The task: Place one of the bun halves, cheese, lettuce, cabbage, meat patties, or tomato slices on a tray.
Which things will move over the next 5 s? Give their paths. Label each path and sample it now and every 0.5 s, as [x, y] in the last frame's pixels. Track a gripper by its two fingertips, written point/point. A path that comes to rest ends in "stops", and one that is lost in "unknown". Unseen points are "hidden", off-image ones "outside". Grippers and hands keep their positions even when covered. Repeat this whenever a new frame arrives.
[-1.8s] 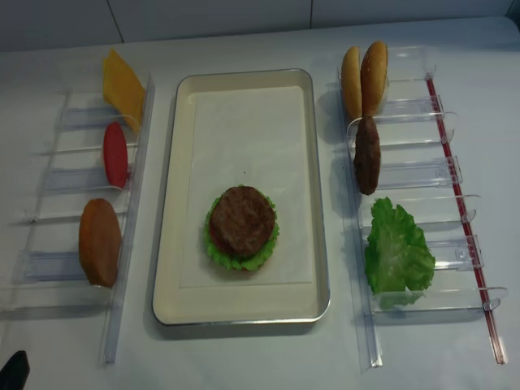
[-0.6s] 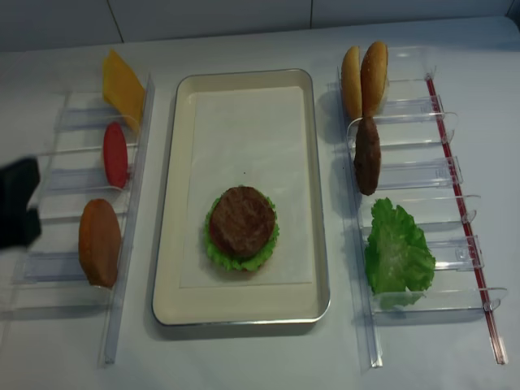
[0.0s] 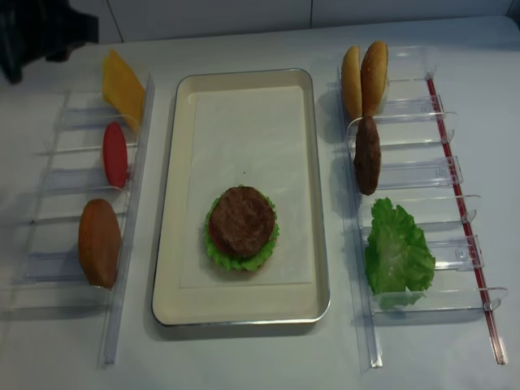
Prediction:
orange cheese slice: [124, 90] [124, 90] [124, 90] [125, 90] [114, 61] [107, 51] [119, 107] [164, 161] [222, 174] [259, 178] [263, 197]
black gripper: [93, 28]/[63, 55] [130, 22]/[114, 42] [137, 45]/[121, 65] [140, 43]/[123, 62] [126, 13]/[110, 29] [112, 1]/[100, 18] [125, 57]/[111, 72] [164, 113]/[153, 129] [214, 123]/[209, 145] [247, 121]/[246, 149] [251, 144]/[249, 169]

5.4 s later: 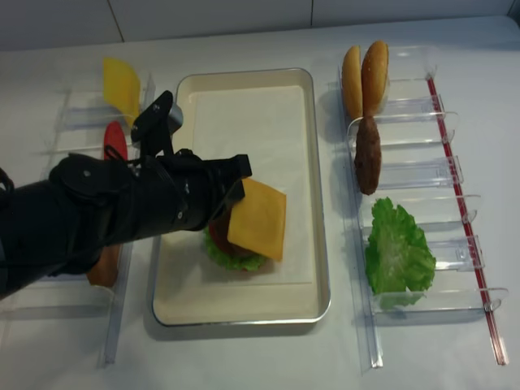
orange cheese slice: [258, 219] [249, 208] [245, 205] [244, 208] [242, 210] stops
black gripper: [247, 172]/[241, 192] [241, 171]/[232, 187] [237, 175]/[228, 189] [237, 181]/[229, 195] [238, 185]/[230, 201] [238, 190]/[232, 207] [232, 177]/[226, 193] [173, 133]/[166, 145] [129, 123]/[121, 140] [85, 230]/[72, 278] [56, 335]/[38, 386]

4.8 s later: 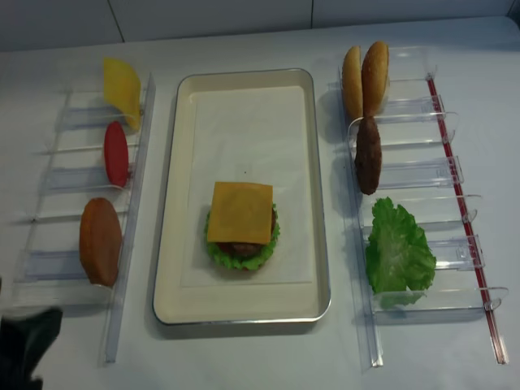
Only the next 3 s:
black gripper: [57, 313]/[38, 383] [54, 367]/[37, 388] [40, 366]/[24, 388] [36, 362]/[21, 388] [29, 355]/[16, 388] stops

